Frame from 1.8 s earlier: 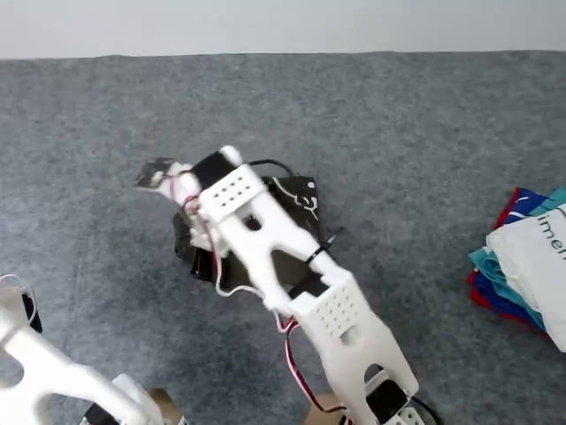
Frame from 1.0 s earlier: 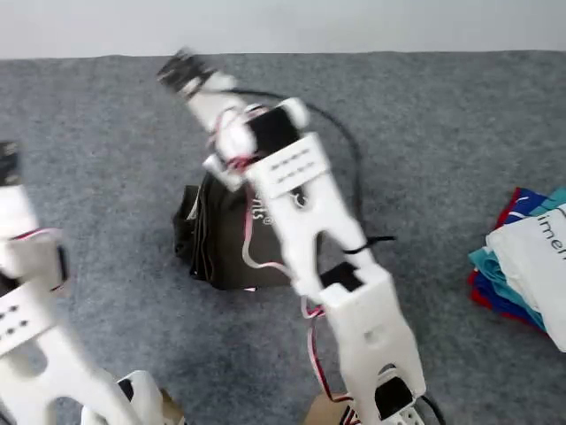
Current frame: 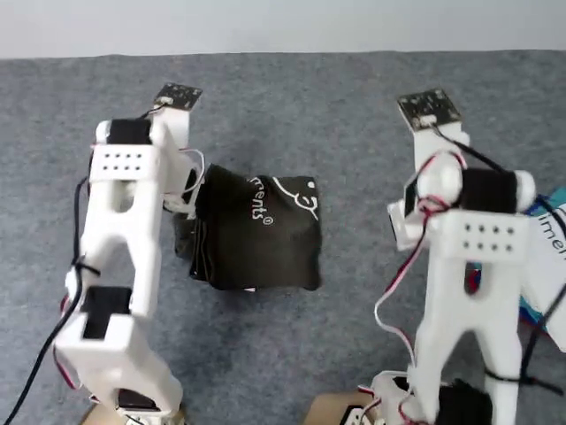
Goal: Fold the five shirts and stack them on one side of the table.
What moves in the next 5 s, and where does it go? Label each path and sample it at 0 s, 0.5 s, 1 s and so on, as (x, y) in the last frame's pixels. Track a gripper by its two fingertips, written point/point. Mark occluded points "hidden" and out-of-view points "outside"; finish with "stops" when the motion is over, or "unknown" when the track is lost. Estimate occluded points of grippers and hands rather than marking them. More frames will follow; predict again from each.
dark olive printed shirt: (252, 230) (252, 230) (251, 230) (244, 224) stops
left gripper: (195, 197)/(170, 193) (210, 200)/(184, 198) (208, 201)/(192, 200) (194, 188)/(186, 187) (191, 188)/(176, 185) (191, 190)/(168, 185) (173, 168)/(151, 165) (35, 202)/(14, 205) outside outside outside
right gripper: (416, 199)/(432, 197) (419, 218)/(434, 216) (420, 226)/(435, 223) (420, 226)/(435, 223) (420, 226)/(435, 223) (420, 226)/(435, 223) (420, 226)/(435, 223) (336, 220)/(350, 212) (234, 233)/(243, 224) (191, 239)/(198, 230) (182, 238)/(189, 229)

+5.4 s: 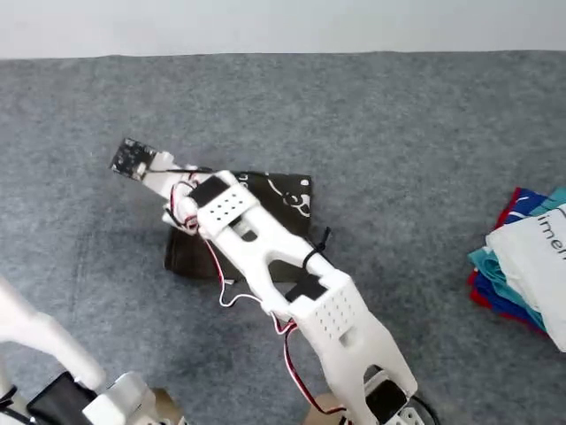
dark olive printed shirt: (241, 227) (241, 227) (241, 227) (241, 227) (241, 227) (242, 227) (242, 228) (252, 228) (286, 218) (315, 200) (321, 198)
right gripper: (190, 226)/(197, 217) (184, 204)/(191, 195) (215, 197)/(228, 191) (267, 196)/(292, 196) (282, 231)/(338, 240) (274, 248)/(329, 255) (275, 256)/(319, 262) (291, 250)/(306, 249) (336, 222)/(349, 216) (368, 182)/(384, 176) (368, 158)/(394, 157)

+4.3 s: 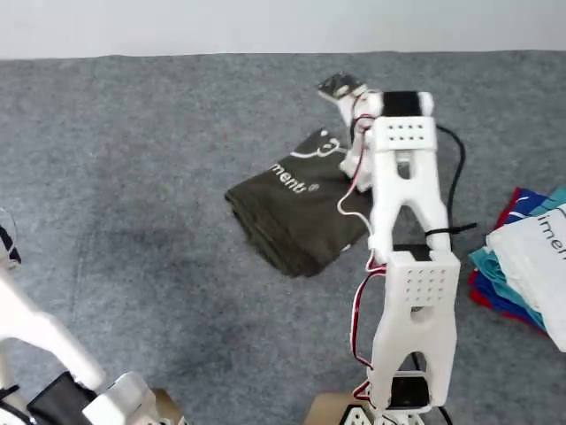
dark olive printed shirt: (312, 201) (318, 199) (325, 197) (325, 197) (325, 197) (325, 197) (325, 197) (325, 197) (325, 194) (330, 173) (382, 157)
right gripper: (368, 191)/(379, 183) (368, 168)/(390, 165) (368, 144)/(401, 146) (342, 171)/(384, 182) (319, 200)/(364, 219) (314, 197)/(360, 223) (320, 205)/(360, 226) (323, 204)/(356, 220) (331, 201)/(348, 209) (340, 171)/(354, 177) (392, 152)/(406, 158)

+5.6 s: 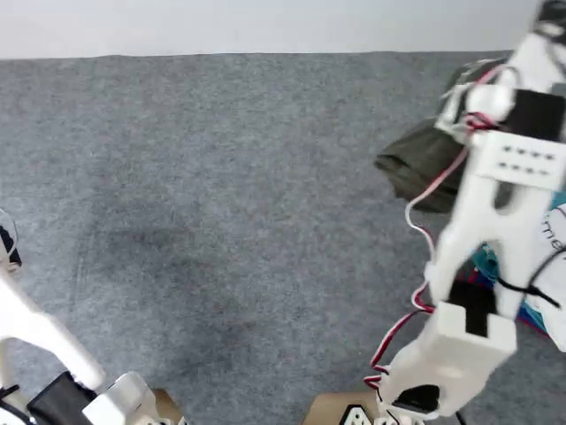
dark olive printed shirt: (460, 140) (534, 177) (548, 236) (558, 260) (562, 275) stops
left gripper: (18, 264)/(3, 274) (18, 264)/(3, 274) (18, 264)/(3, 274) (18, 264)/(3, 274) (18, 264)/(3, 274) (19, 266)/(4, 277) (22, 273)/(7, 282) (26, 279)/(11, 288) stops
right gripper: (466, 134)/(480, 141) (543, 158)/(556, 167) outside outside outside outside outside (532, 226)/(544, 235) (542, 242)/(553, 251) (549, 250)/(560, 258) (542, 237)/(554, 246)

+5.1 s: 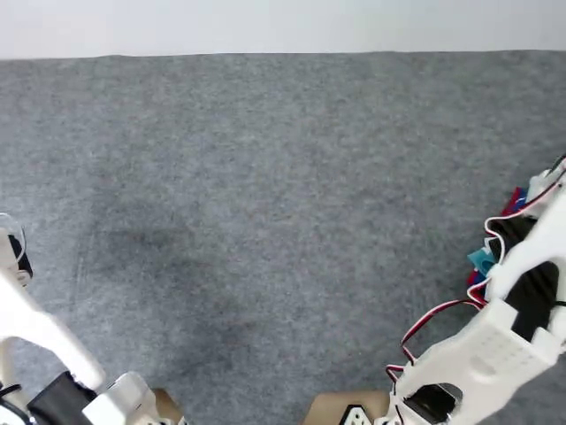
left gripper: (27, 281)/(11, 289) (27, 281)/(11, 289) (27, 281)/(11, 289) (27, 281)/(11, 289) (27, 281)/(11, 289) (30, 276)/(15, 284) (39, 265)/(24, 271) (57, 254)/(42, 257) (111, 242)/(98, 243) (154, 238)/(143, 239) (168, 245)/(159, 245)
right gripper: (540, 234)/(552, 243) (522, 247)/(533, 255) (523, 255)/(535, 263) (524, 262)/(536, 270) (521, 260)/(532, 268) (511, 256)/(523, 263) (493, 249)/(506, 254) (468, 247)/(482, 250) (424, 260)/(437, 262) (392, 271)/(403, 272) (373, 282)/(384, 280)

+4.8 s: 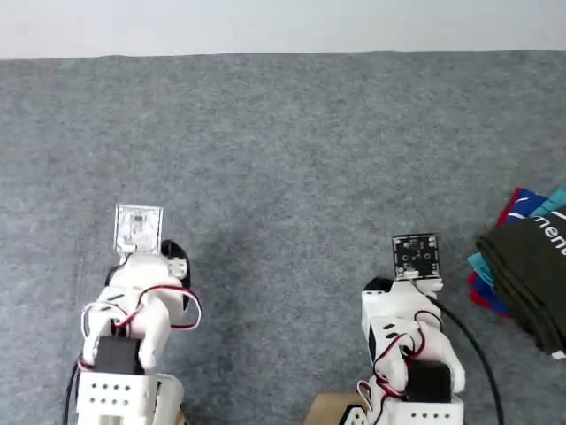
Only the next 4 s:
left gripper: (167, 243)/(157, 243) (170, 248)/(161, 248) (173, 267)/(165, 267) (174, 289)/(166, 288) stops
right gripper: (377, 282)/(387, 282) (367, 280)/(378, 279) (377, 301)/(387, 299) (401, 309)/(410, 311) stops

